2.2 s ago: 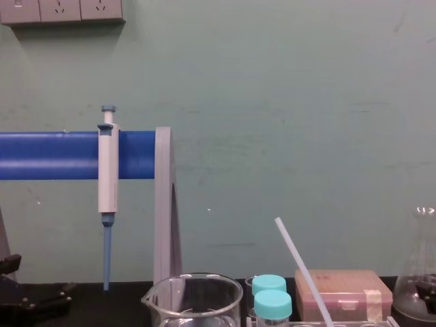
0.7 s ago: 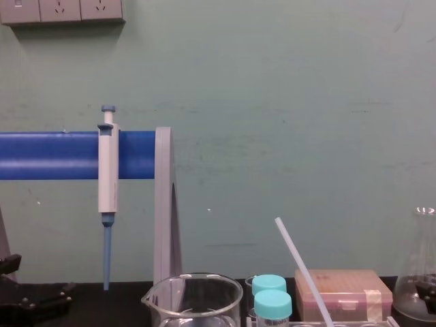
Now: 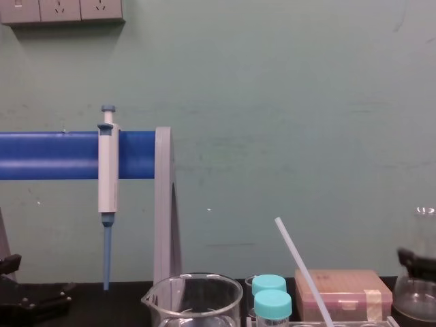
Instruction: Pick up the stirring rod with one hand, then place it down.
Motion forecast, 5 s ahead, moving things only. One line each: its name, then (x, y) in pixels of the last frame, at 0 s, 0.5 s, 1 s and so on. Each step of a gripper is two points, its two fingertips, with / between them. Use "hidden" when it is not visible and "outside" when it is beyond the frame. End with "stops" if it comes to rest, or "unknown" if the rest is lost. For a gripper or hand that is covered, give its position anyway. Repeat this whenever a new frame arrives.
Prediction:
white translucent stirring rod: (317, 297) (318, 297) (318, 296) (318, 296) (318, 296) (318, 297) (324, 269) (334, 216) (344, 164) (352, 136) (358, 132)
right gripper: (399, 255)/(435, 235) (328, 233)/(375, 217) (263, 236)/(306, 226) (258, 246)/(299, 236) (258, 256)/(297, 245) (267, 252)/(288, 247) (282, 220)/(293, 218) (300, 164)/(310, 161) (318, 107)/(328, 104) (330, 78)/(339, 75) (335, 74)/(344, 72)

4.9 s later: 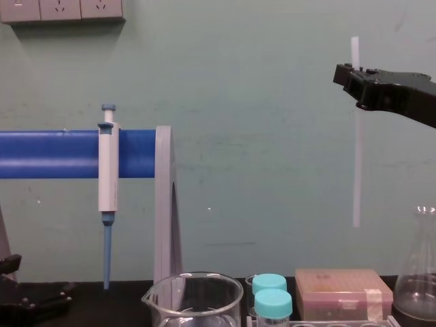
white translucent stirring rod: (358, 131) (356, 136) (356, 139) (355, 141) (354, 143) (350, 159) (346, 186) (340, 221) (338, 249) (337, 263) (336, 275)
right gripper: (335, 74)/(344, 72) (332, 78)/(341, 75) (332, 79)/(341, 77) (331, 81)/(340, 79) (329, 84)/(338, 82) (327, 99)/(335, 97) (324, 122)/(332, 120) (314, 159)/(322, 156) (310, 189)/(319, 186) (309, 204)/(318, 201) (307, 217)/(318, 213)

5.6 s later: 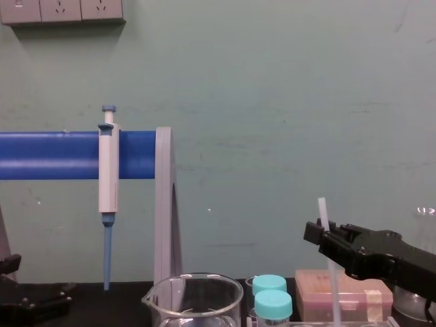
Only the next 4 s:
white translucent stirring rod: (334, 289) (329, 291) (323, 293) (319, 294) stops
right gripper: (305, 232)/(317, 227) (337, 249)/(360, 240) (369, 266)/(402, 254) (395, 282)/(435, 266) (398, 291)/(435, 272) (399, 294)/(435, 275) stops

